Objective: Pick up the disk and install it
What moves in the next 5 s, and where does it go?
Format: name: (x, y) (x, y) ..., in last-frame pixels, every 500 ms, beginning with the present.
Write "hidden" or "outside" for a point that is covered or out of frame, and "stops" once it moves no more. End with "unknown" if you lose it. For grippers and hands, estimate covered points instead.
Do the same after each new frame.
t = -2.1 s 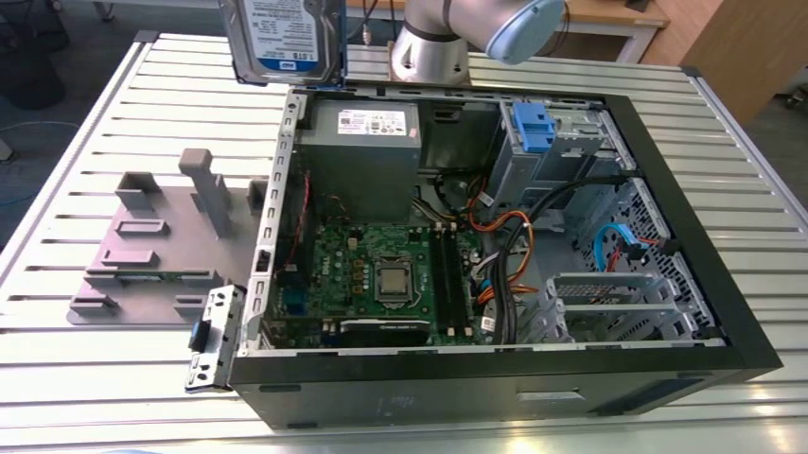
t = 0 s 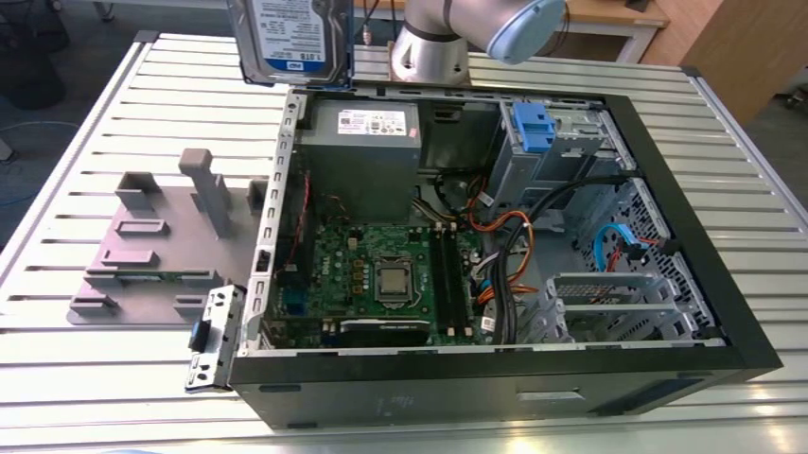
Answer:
hard disk in blue caddy: (293, 38) (294, 38) (296, 39) (298, 39) (300, 39) (302, 39) (304, 39) (306, 39) stops

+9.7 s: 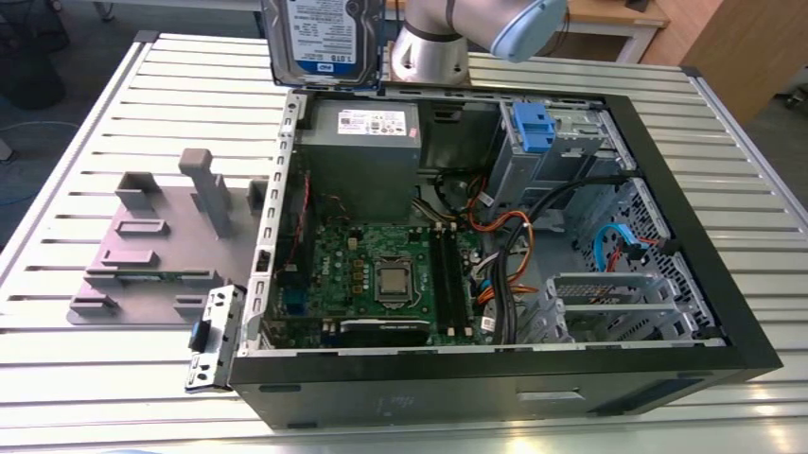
hard disk in blue caddy: (326, 40) (327, 40) (329, 40) (331, 40) (332, 40) (334, 40) (336, 40) (337, 40) stops

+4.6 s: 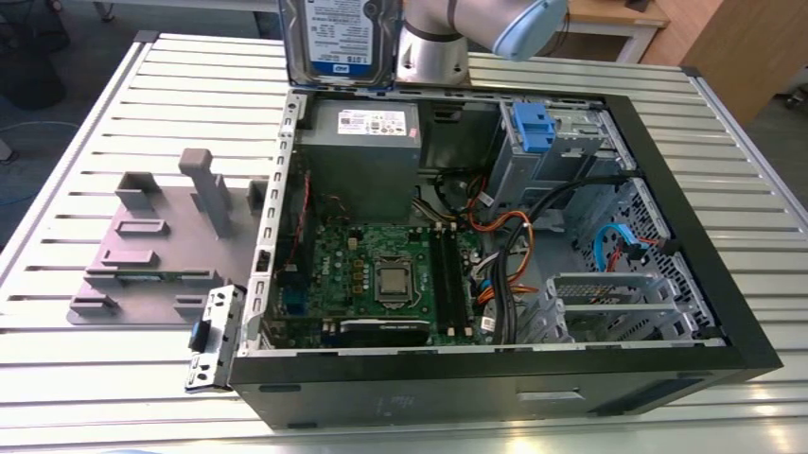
hard disk in blue caddy: (342, 42) (344, 42) (345, 42) (347, 42) (348, 42) (350, 42) (352, 42) (353, 42) stops

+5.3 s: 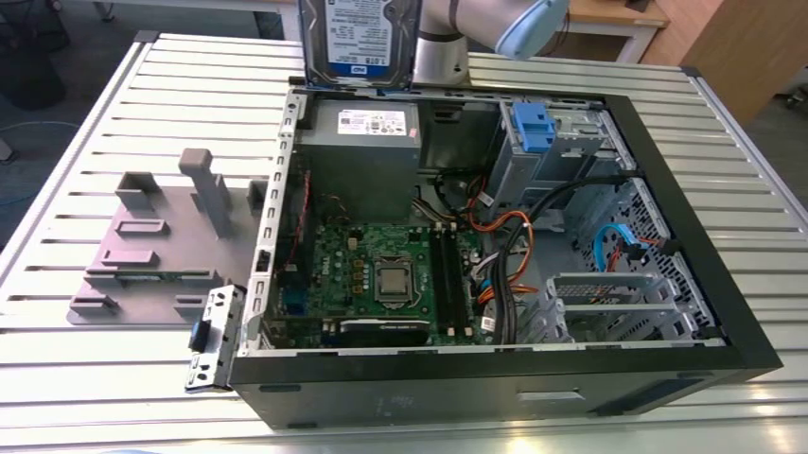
hard disk in blue caddy: (360, 42) (361, 42) (363, 42) (365, 42) (367, 42) (368, 42) (370, 42) (371, 42) stops

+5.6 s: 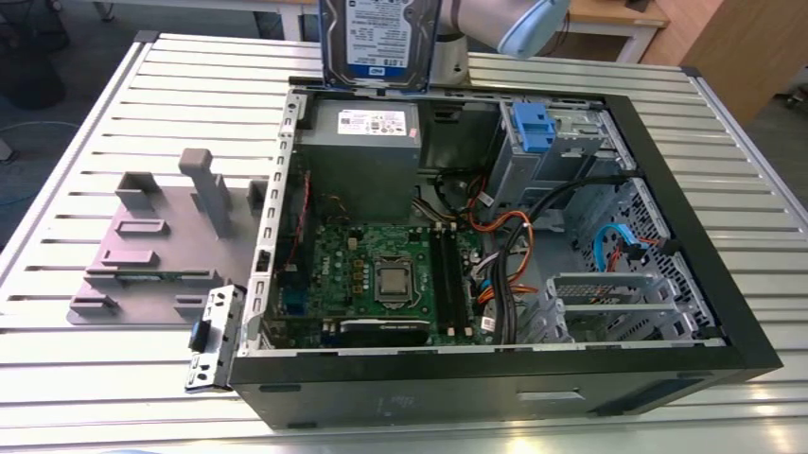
hard disk in blue caddy: (379, 43) (380, 43) (382, 43) (384, 43) (385, 43) (387, 43) (389, 43) (390, 43) stops

